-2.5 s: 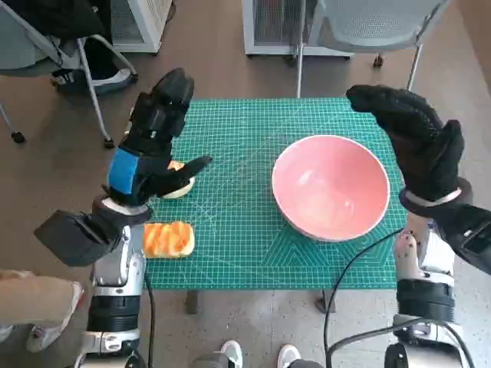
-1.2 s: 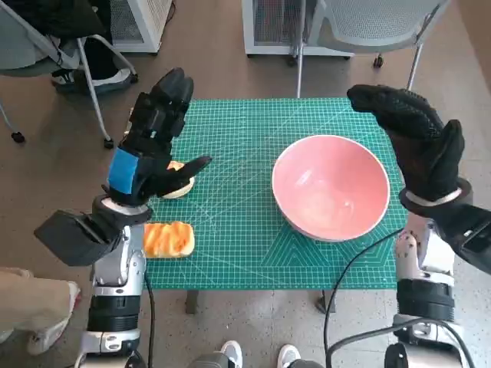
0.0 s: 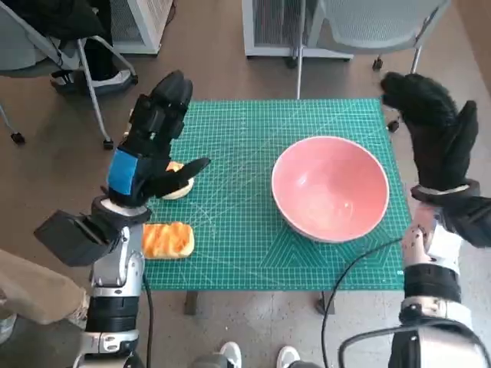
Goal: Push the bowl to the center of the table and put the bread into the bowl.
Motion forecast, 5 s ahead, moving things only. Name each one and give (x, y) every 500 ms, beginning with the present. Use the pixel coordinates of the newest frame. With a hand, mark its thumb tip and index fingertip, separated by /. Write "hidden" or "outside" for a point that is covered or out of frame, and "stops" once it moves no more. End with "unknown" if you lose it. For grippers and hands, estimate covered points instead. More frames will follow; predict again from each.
pink bowl: (331, 189) (331, 189) (331, 189) (331, 189) (331, 189) (331, 189) (328, 189) (322, 190) (316, 191) (300, 193) (285, 196)
left robot hand: (209, 161)/(188, 82) (208, 159)/(187, 81) (207, 159)/(187, 81) (204, 162)/(183, 83) (199, 165)/(178, 86) (195, 168)/(174, 88) (191, 171)/(168, 89) (186, 174)/(162, 92) (181, 177)/(155, 95) (170, 181)/(142, 101) (160, 187)/(130, 110)
right robot hand: (471, 103)/(384, 80) (479, 91)/(407, 77) (469, 98)/(407, 95) (456, 109)/(401, 107) (442, 121)/(393, 118) (430, 129)/(388, 127) (419, 131)/(382, 130) (408, 130)/(371, 131) (398, 129)/(360, 131) (379, 123)/(342, 125) (360, 118)/(325, 122)

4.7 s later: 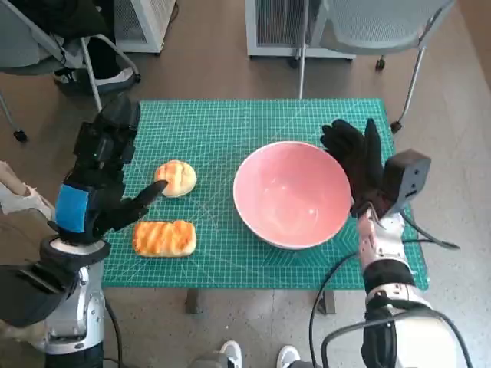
pink bowl: (292, 195) (279, 196) (275, 196) (273, 196) stops
left robot hand: (166, 183)/(137, 104) (155, 190)/(124, 114) (149, 192)/(116, 119) (148, 192)/(113, 118) (159, 180)/(126, 105) (169, 172)/(137, 96) (178, 184)/(157, 103) (168, 231)/(171, 146) (162, 250)/(171, 166) (162, 257)/(173, 175) (163, 257)/(174, 184)
right robot hand: (371, 120)/(335, 123) (352, 115)/(317, 120) (352, 108)/(317, 112) (365, 95)/(324, 95) (408, 67)/(338, 53) (439, 78)/(337, 52) (446, 94)/(335, 62) (450, 96)/(338, 62) (446, 98)/(335, 65) (441, 99)/(331, 69) (440, 98)/(329, 69)

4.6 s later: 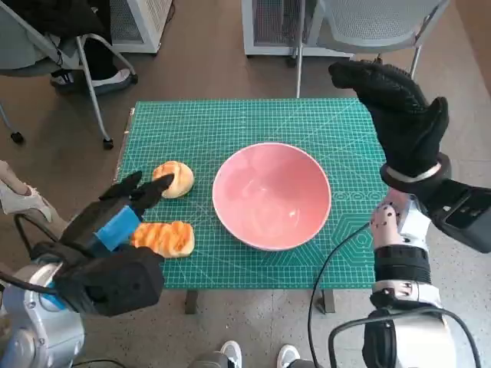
long bread roll: (162, 240) (162, 240) (162, 240) (162, 238) (162, 229) (161, 229) (164, 229) (170, 215) (202, 178) (252, 154) (290, 165)
left robot hand: (163, 258)/(173, 176) (163, 257)/(174, 186) (164, 256)/(174, 196) (164, 254)/(176, 202) (164, 247)/(175, 199) (164, 247)/(173, 206) (164, 245)/(176, 206) (165, 232)/(183, 191) (195, 196)/(220, 153) (239, 173)/(272, 129) (276, 185)/(313, 146)
right robot hand: (441, 99)/(331, 69) (440, 98)/(329, 70) (439, 98)/(327, 70) (439, 99)/(326, 71) (440, 103)/(327, 74) (442, 104)/(330, 74) (441, 105)/(329, 75) (440, 104)/(329, 75) (444, 101)/(331, 72) (446, 102)/(333, 71) (452, 104)/(336, 72)

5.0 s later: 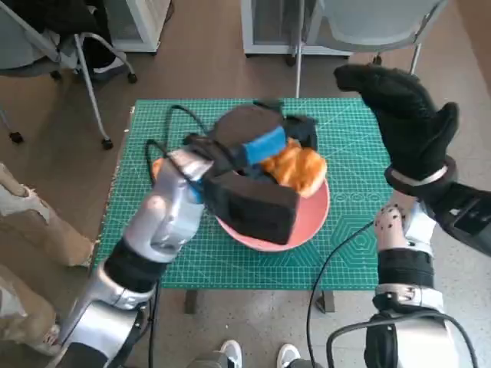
long bread roll: (290, 165) (285, 174) (280, 173) (275, 173) (261, 209) hidden (265, 199) stops
left robot hand: (276, 185)/(313, 146) (271, 191)/(308, 157) (268, 192)/(303, 150) (265, 192)/(299, 143) (267, 193)/(305, 133) (267, 189)/(304, 123) (255, 183)/(286, 108) (209, 165)/(229, 81) (169, 157)/(177, 71) (155, 163)/(157, 79) (153, 169)/(156, 92)
right robot hand: (452, 104)/(336, 72) (455, 108)/(338, 74) (454, 109)/(338, 75) (453, 110)/(338, 77) (446, 112)/(334, 80) (442, 111)/(330, 80) (438, 110)/(326, 80) (437, 110)/(325, 81) (436, 106)/(324, 77) (434, 103)/(321, 76) (432, 103)/(320, 77)

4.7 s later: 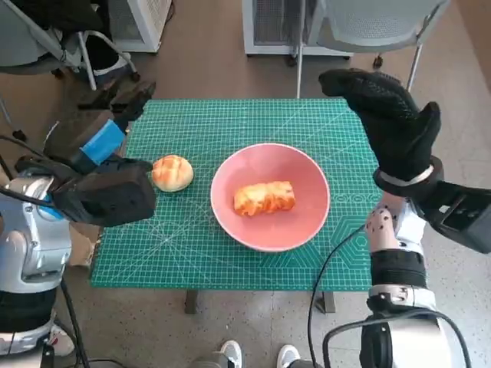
round bread bun: (173, 173) (173, 173) (173, 173) (173, 173) (173, 173) (173, 173) (173, 174) (172, 176) (167, 180) (164, 183) (163, 185)
left robot hand: (152, 166)/(153, 84) (154, 172)/(158, 98) (157, 177)/(162, 111) (162, 181)/(171, 118) (166, 186)/(181, 125) (168, 189)/(185, 133) (170, 192)/(188, 141) (170, 194)/(190, 150) (172, 194)/(188, 159) (173, 195)/(185, 161) (173, 195)/(183, 161)
right robot hand: (433, 103)/(321, 77) (432, 103)/(320, 77) (432, 103)/(319, 77) (435, 102)/(322, 76) (438, 100)/(324, 75) (441, 101)/(325, 74) (441, 102)/(326, 76) stops

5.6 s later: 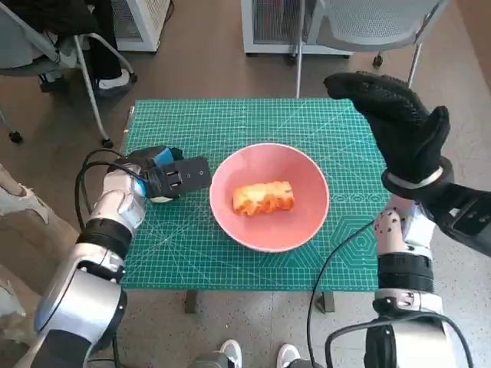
round bread bun: (163, 185) (161, 169) (165, 147) (169, 131) (173, 119) (176, 118) (190, 120) (243, 131) (279, 152) (273, 157) (271, 161)
left robot hand: (173, 195)/(183, 160) (173, 182)/(183, 148) (175, 163)/(188, 133) (179, 150)/(193, 119) (182, 141)/(197, 104) (185, 140)/(202, 103) (196, 143)/(215, 106) (242, 154)/(269, 119) (278, 173)/(310, 143) (275, 179)/(305, 152) (270, 183)/(298, 156)
right robot hand: (442, 108)/(325, 81) (442, 108)/(325, 81) (441, 108)/(324, 81) (440, 107)/(323, 81) (438, 106)/(321, 81) (439, 105)/(322, 81) (441, 105)/(322, 81) (441, 107)/(323, 81) (445, 112)/(328, 86) (450, 118)/(334, 90) (453, 121)/(338, 91)

